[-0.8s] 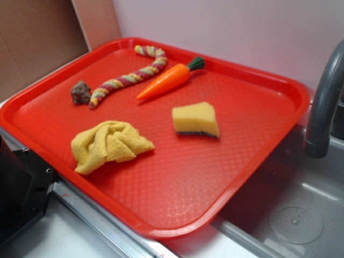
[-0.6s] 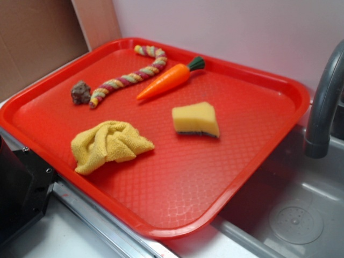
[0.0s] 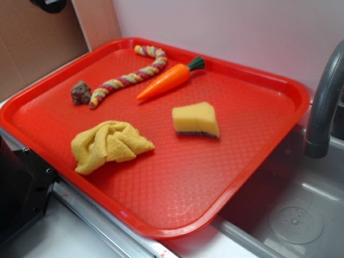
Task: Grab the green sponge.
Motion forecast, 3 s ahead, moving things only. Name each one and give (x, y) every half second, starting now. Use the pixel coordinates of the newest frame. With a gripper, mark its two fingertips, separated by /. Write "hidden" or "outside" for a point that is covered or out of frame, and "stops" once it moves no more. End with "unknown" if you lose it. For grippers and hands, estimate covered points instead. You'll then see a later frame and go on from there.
yellow sponge with green scouring pad: (196, 119) (196, 119) (196, 119) (196, 119) (188, 107) (170, 76) (152, 46)
robot's right gripper: (41, 7)/(60, 22) (109, 32)/(119, 53) (166, 73)/(171, 97) (191, 114)/(190, 139) (197, 128)/(195, 150) (186, 127)/(187, 140) (135, 63)/(144, 72)

